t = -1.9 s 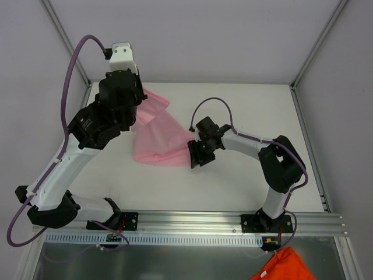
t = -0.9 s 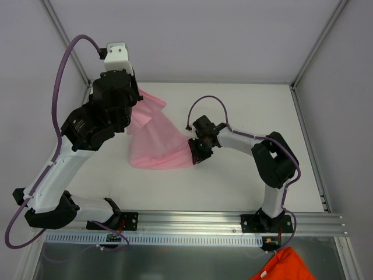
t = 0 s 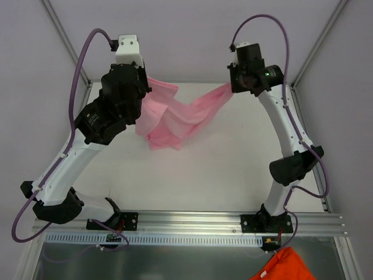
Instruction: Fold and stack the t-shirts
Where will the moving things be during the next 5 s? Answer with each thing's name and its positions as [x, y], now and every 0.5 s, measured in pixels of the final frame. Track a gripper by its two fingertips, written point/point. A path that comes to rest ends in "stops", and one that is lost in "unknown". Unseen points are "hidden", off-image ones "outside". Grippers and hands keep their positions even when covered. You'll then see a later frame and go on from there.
pink t-shirt: [177, 112] [193, 102] [196, 107] [190, 114] [159, 134] [163, 140] [219, 155] [219, 174] [211, 169] [198, 162] [191, 159]
robot's left gripper: [138, 69]/[139, 69] [131, 62]/[132, 62] [119, 59]/[120, 59] [121, 60]/[122, 60] [130, 70]/[131, 70] [189, 84]/[190, 84] [205, 97]/[206, 98] [182, 127]/[183, 128] [162, 118]/[162, 118] [146, 113]/[147, 113] [143, 110]/[144, 110]
robot's right gripper: [235, 88]/[235, 88] [281, 76]/[281, 76] [303, 82]/[303, 82] [283, 89]/[295, 94] [229, 84]/[243, 86] [211, 105]/[221, 106] [248, 100]/[257, 102] [250, 100]/[261, 103] [252, 117]/[263, 119] [246, 127]/[257, 128] [233, 153]/[242, 155]

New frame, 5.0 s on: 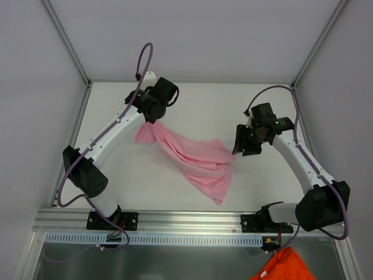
pink t-shirt: [191, 159] [189, 159] [187, 158] [186, 158] [186, 158] [186, 158] [186, 157] [189, 152] [195, 144] [200, 136] [195, 138]
robot's right gripper: [233, 153]/[242, 154] [225, 154]/[233, 155] [221, 155]/[229, 156] [224, 145]/[232, 145] [221, 145]/[230, 145] [220, 154]/[228, 154] [223, 154]/[223, 154] [230, 90]/[230, 90] [261, 86]/[261, 86] [261, 90]/[261, 90] [229, 123]/[241, 122]

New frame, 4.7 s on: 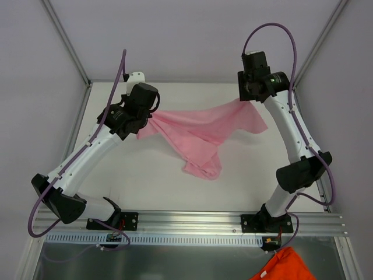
pink t-shirt: [203, 133] [189, 141] [181, 146] [181, 146] [181, 146] [180, 146] [183, 141] [192, 125] [202, 109] [209, 103] [208, 98]
robot's left gripper: [138, 109]/[139, 109] [138, 112]/[138, 112] [139, 112]/[140, 112] [139, 112]/[140, 112] [139, 112]/[140, 112] [138, 112]/[139, 112] [138, 113]/[139, 113] [137, 105]/[138, 105] [137, 94]/[138, 93] [143, 84]/[144, 84] [138, 71]/[139, 71]
robot's right gripper: [245, 96]/[253, 95] [222, 137]/[233, 136] [204, 157]/[212, 156] [193, 164]/[200, 163] [191, 164]/[198, 163] [190, 165]/[194, 165] [190, 154]/[190, 154] [235, 87]/[235, 87] [269, 78]/[269, 78] [288, 67]/[288, 67] [293, 58]/[293, 58]

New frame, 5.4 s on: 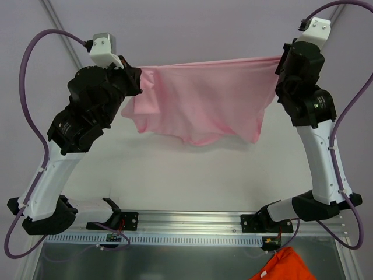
pink t-shirt: [203, 99] [215, 117] [207, 121] [209, 120] [213, 97] [222, 113] [231, 135] [235, 145] [218, 112] [221, 99] [217, 136]
robot's left gripper: [137, 68]/[138, 68] [153, 102]/[153, 102] [158, 91]/[159, 91] [179, 71]/[179, 71] [174, 59]/[174, 59] [163, 59]/[164, 59] [186, 84]/[187, 85] [182, 88]/[183, 88] [181, 53]/[182, 53] [185, 76]/[186, 76] [166, 85]/[167, 85]
robot's right gripper: [296, 57]/[296, 57] [288, 67]/[288, 67] [275, 79]/[275, 79] [257, 69]/[257, 69] [275, 55]/[275, 55] [311, 75]/[311, 75] [328, 89]/[328, 89] [285, 93]/[285, 93] [253, 71]/[253, 71] [275, 73]/[275, 73] [314, 98]/[314, 98]

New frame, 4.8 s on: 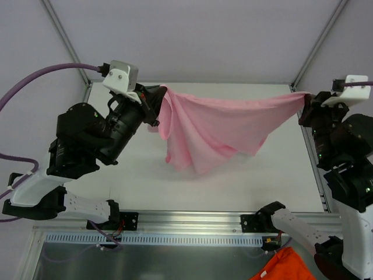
pink t-shirt: [219, 125] [215, 154] [211, 160] [210, 161] [211, 154] [212, 142] stops
robot's left gripper: [164, 86]/[165, 86] [173, 87]/[174, 87] [178, 115]/[179, 115] [172, 111]/[173, 111] [174, 99]/[174, 99] [181, 86]/[181, 86] [164, 85]/[184, 85] [175, 98]/[196, 99] [170, 141]/[189, 143] [174, 150]/[192, 151] [168, 162]/[187, 162]
robot's right gripper: [308, 93]/[308, 93] [298, 94]/[298, 94] [265, 114]/[265, 114] [253, 115]/[253, 115] [248, 95]/[248, 95] [263, 93]/[263, 93] [259, 92]/[276, 93] [272, 92]/[272, 92] [257, 120]/[257, 120] [244, 130]/[244, 130] [233, 120]/[234, 120]

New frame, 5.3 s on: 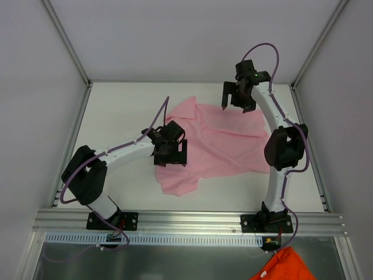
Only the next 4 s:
pink t-shirt: [212, 144] [212, 144] [212, 144] [212, 144] [212, 144] [211, 145] [209, 148] [207, 151] [205, 153]
robot's left gripper: [166, 165]/[184, 165] [167, 173]/[183, 172] [167, 181]/[167, 180] [157, 185]/[158, 185] [172, 156]/[173, 156] [176, 170]/[177, 170] [165, 179]/[166, 179] [166, 175]/[166, 175] [187, 121]/[188, 121]
robot's right gripper: [225, 109]/[243, 112] [234, 106]/[253, 111] [241, 98]/[260, 104] [243, 98]/[262, 104] [241, 100]/[259, 106] [232, 101]/[248, 108] [236, 98]/[252, 106] [237, 103]/[251, 110] [236, 108]/[249, 113]

